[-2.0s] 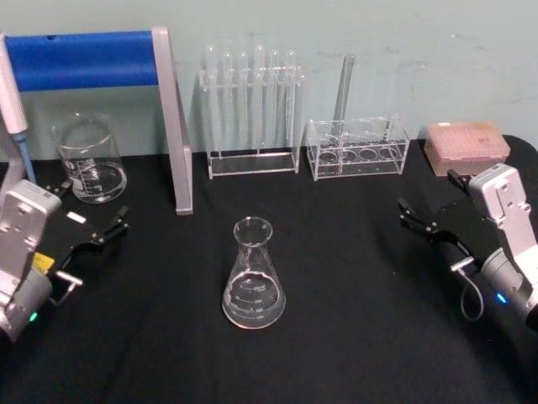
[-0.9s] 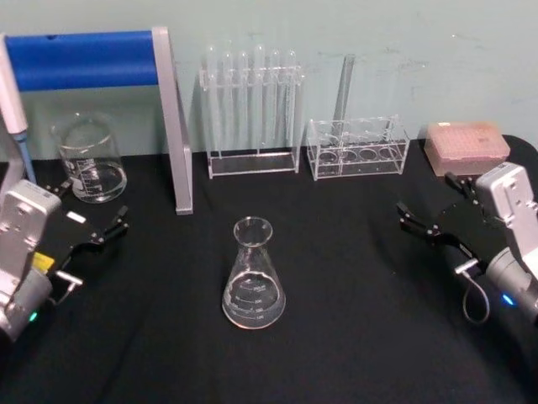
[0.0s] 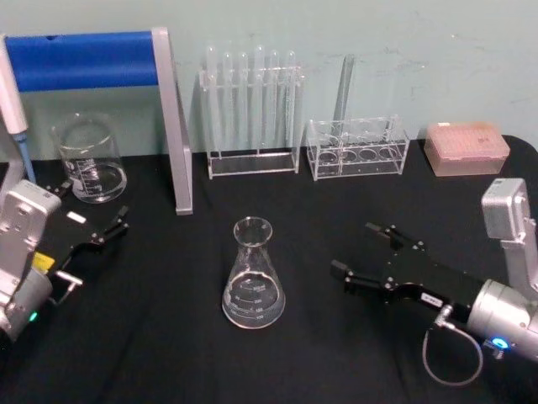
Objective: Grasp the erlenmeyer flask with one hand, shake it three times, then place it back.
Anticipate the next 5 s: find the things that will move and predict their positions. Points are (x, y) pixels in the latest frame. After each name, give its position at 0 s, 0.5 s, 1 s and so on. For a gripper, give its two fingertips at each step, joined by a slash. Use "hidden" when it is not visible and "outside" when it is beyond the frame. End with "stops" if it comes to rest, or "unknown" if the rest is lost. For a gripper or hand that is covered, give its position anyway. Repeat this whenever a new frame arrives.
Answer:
glass erlenmeyer flask: (254, 277) (254, 277) (254, 277) (254, 277) (254, 277) (254, 277) (254, 276) (255, 275) (256, 266) (256, 243) (254, 218)
robot's right gripper: (336, 264)/(369, 228) (298, 276)/(328, 237) (260, 282)/(288, 238) (240, 275)/(267, 231) (231, 263)/(261, 221) (231, 260)/(261, 219) (234, 254)/(256, 223) (238, 248)/(252, 229) (242, 245)/(255, 227) (242, 206)/(257, 188) (240, 181)/(256, 161)

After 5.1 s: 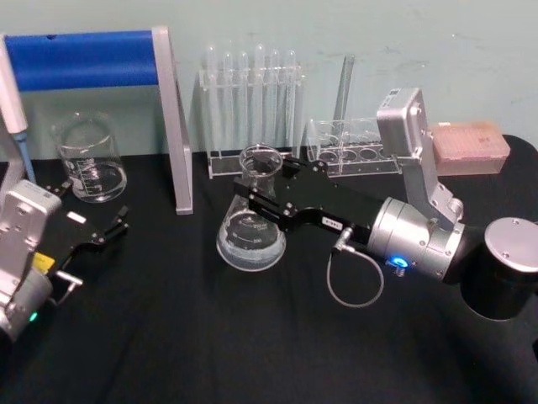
glass erlenmeyer flask: (254, 213) (253, 216) (225, 263) (213, 315) (245, 261) (278, 207) (278, 192) (228, 237) (198, 308) (197, 316) (227, 243)
robot's right gripper: (240, 180)/(256, 161) (239, 184)/(255, 165) (210, 232)/(221, 208) (195, 290)/(201, 259) (212, 217)/(225, 194) (270, 150)/(291, 138) (282, 142)/(304, 133) (211, 205)/(228, 185) (179, 282)/(188, 253) (175, 307)/(181, 275) (205, 209)/(221, 189)

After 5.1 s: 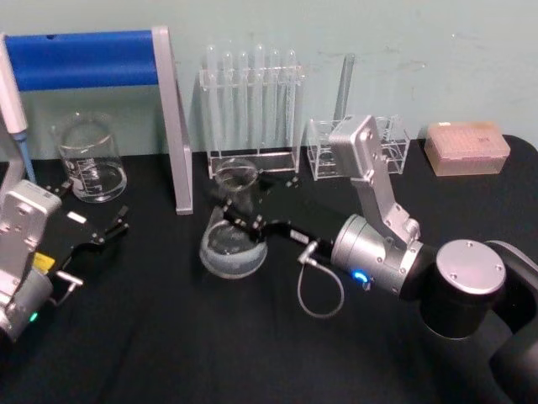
glass erlenmeyer flask: (235, 224) (288, 178) (278, 190) (226, 231) (199, 299) (193, 322) (223, 268) (261, 205) (294, 185) (280, 192) (236, 225)
robot's right gripper: (218, 191)/(236, 174) (278, 143)/(301, 134) (284, 139)/(306, 131) (214, 194)/(232, 176) (176, 278)/(187, 250) (171, 305)/(179, 274) (188, 244)/(202, 220) (252, 166)/(273, 154) (290, 148)/(312, 140) (274, 153)/(295, 144) (221, 191)/(239, 174)

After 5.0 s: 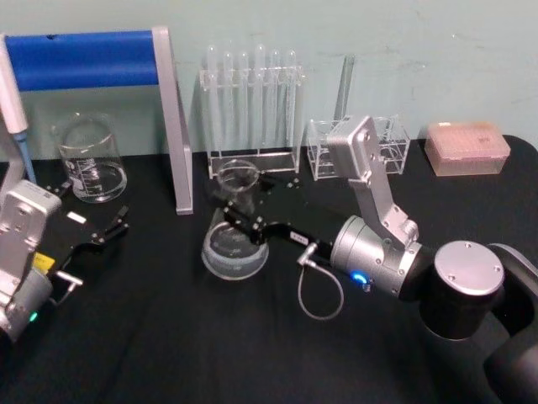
glass erlenmeyer flask: (236, 225) (221, 243) (225, 249) (228, 256) (230, 264) (231, 272) stops
robot's right gripper: (221, 191)/(239, 174) (202, 214)/(218, 192) (206, 217)/(222, 197) (211, 226)/(227, 207) (213, 235)/(229, 217) (214, 242)/(229, 224) (213, 246)/(229, 228) (214, 247)/(229, 230) (209, 254)/(235, 225) (205, 260)/(240, 220) (235, 273)/(265, 230)

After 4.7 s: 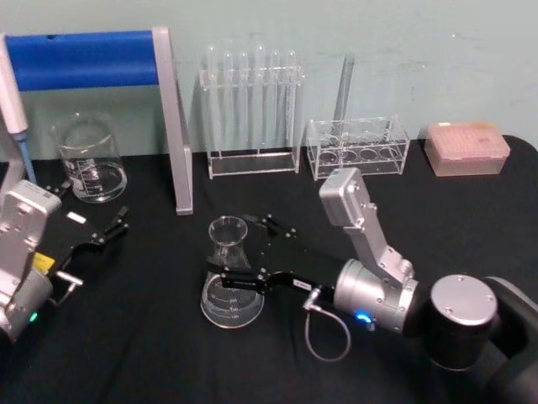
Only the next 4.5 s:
robot's right gripper: (212, 260)/(245, 219) (255, 278)/(284, 234) (310, 215)/(353, 188) (328, 206)/(375, 192) stops

